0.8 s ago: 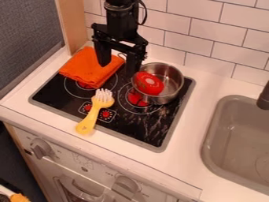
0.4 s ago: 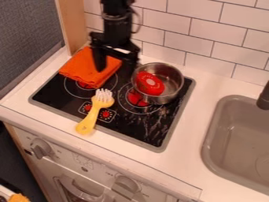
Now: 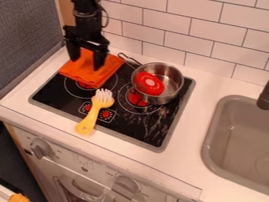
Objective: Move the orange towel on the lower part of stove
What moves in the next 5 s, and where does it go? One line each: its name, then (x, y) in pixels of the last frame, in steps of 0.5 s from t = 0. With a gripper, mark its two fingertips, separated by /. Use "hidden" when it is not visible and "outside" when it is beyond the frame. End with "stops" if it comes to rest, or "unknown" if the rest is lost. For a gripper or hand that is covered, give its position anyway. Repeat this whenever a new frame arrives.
orange towel: (92, 67) (97, 66) (96, 72) (87, 83) (87, 83) (87, 83) (87, 83) (88, 84) (87, 86) (77, 94) (72, 97)
yellow dish brush: (96, 110) (96, 110) (95, 114) (94, 120) (94, 120) (94, 120) (94, 120) (93, 120) (92, 120) (88, 120) (88, 121)
black robot gripper: (74, 61)/(97, 70) (77, 63)/(98, 71) (69, 74)/(90, 81) (47, 93)/(71, 101) (31, 99)/(56, 107) (44, 73)/(68, 82) (60, 76)/(82, 86) (69, 78)/(87, 90) (69, 79)/(84, 92) (58, 88)/(70, 97) (53, 93)/(65, 100)

